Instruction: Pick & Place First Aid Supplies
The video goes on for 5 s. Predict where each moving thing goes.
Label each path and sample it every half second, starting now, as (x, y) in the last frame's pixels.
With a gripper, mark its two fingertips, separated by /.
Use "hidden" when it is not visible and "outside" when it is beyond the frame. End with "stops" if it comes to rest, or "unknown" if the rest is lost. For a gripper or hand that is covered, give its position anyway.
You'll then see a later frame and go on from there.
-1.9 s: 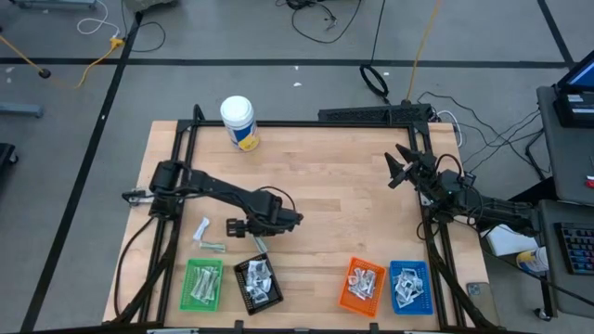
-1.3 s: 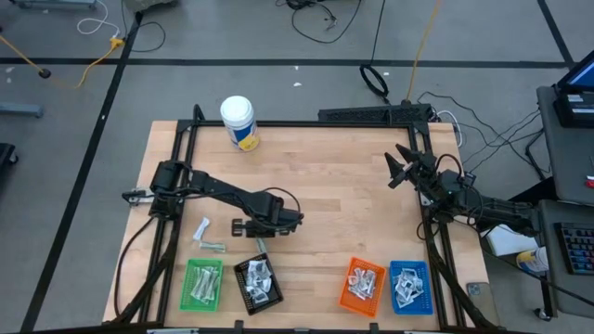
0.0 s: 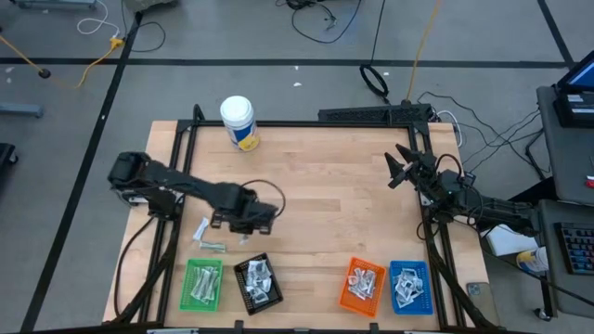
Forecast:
pale green sachet: (245, 237) (212, 271) (199, 287) stops
white sachet: (201, 228) hidden (201, 228) (201, 228) (201, 228) (201, 228) (204, 231) (207, 236) (210, 236) (212, 229) (203, 256)
robot's left gripper: (245, 231)/(245, 231) (210, 258)/(210, 258) (202, 274)/(202, 274) (198, 279)/(205, 281) (191, 251)/(208, 256) (193, 231)/(211, 236) (194, 225)/(210, 230) (211, 231)/(220, 236) (218, 231)/(218, 231) (216, 216)/(217, 216) (206, 244)/(206, 244)

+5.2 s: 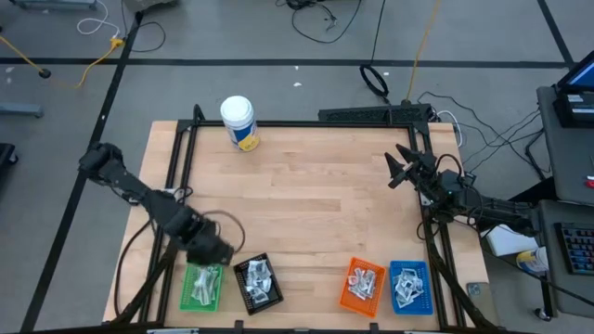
white sachet: (201, 276) (200, 292) stops
pale green sachet: hidden (213, 250) (213, 250) (213, 250) (213, 249) (213, 249) (213, 249) (217, 244) (222, 238) (212, 237) (202, 268)
robot's left gripper: (206, 264)/(207, 264) (203, 281)/(204, 281) (198, 278)/(212, 280) (212, 255)/(227, 265) (214, 232)/(225, 246) (210, 235)/(222, 248) (212, 234)/(222, 246) (228, 244)/(228, 244) (225, 229)/(225, 229) (209, 219)/(209, 219) (201, 258)/(201, 258)

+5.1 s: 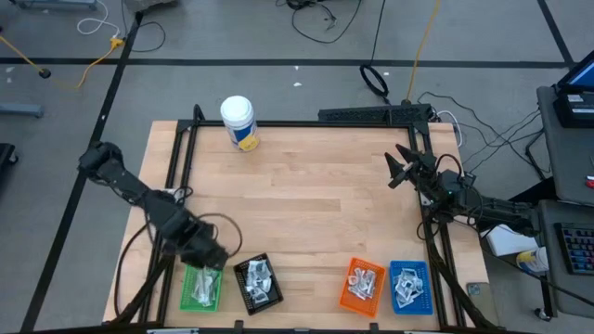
pale green sachet: (200, 276) (197, 288) (195, 284) stops
robot's left gripper: (199, 266)/(199, 266) (195, 272)/(195, 272) (197, 258)/(212, 264) (235, 199)/(246, 211) (246, 161)/(253, 176) (226, 153)/(236, 167) (223, 152)/(232, 166) (218, 147)/(228, 162) stops

